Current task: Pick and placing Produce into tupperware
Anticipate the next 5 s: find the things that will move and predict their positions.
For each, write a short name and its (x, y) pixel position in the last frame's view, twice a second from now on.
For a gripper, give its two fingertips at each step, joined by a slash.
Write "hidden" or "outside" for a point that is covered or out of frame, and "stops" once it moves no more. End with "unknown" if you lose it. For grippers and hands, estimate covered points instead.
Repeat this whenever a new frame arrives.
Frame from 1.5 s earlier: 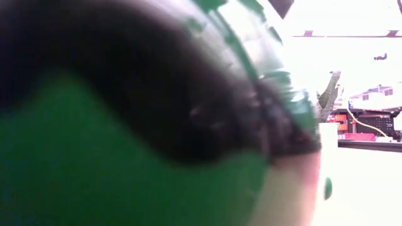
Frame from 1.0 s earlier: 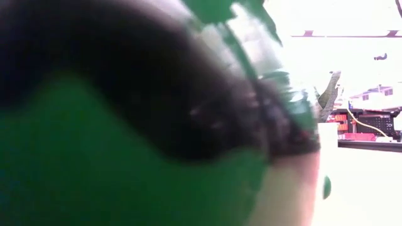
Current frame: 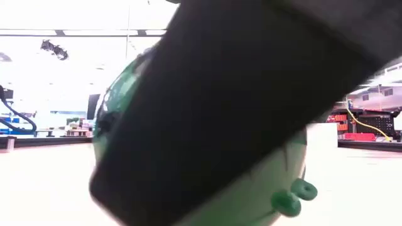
striped green toy watermelon: (200, 139) (140, 140) (80, 141) (63, 136) (116, 139) (147, 143) (151, 142) (167, 141) (183, 139) (184, 139) (178, 139)
right gripper: (110, 204)/(182, 151) (129, 209)/(174, 149) (148, 213)/(166, 148) (100, 45)/(166, 122) (94, 31)/(179, 107) (113, 95)/(188, 123) (119, 157)/(185, 138) (120, 163)/(184, 139) (121, 168)/(182, 139) (124, 170)/(183, 140) (120, 166)/(179, 140)

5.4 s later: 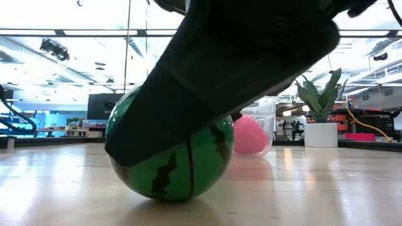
striped green toy watermelon: (170, 139) (184, 43) (216, 40) (244, 80) (248, 86) (251, 92) (254, 96) stops
right gripper: (114, 158)/(172, 138) (156, 45)/(191, 46) (203, 41)/(224, 45) (234, 82)/(249, 78) (239, 80)/(245, 72) (244, 77)/(241, 66) (249, 49)/(243, 35) outside outside outside outside

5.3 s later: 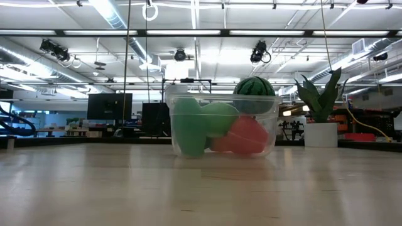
right gripper: outside outside outside outside outside (342, 3)/(346, 4) (342, 12)/(346, 15) (345, 9)/(348, 12) stops
left gripper: outside outside outside outside outside (95, 20)/(92, 24) (100, 41)/(98, 44) stops

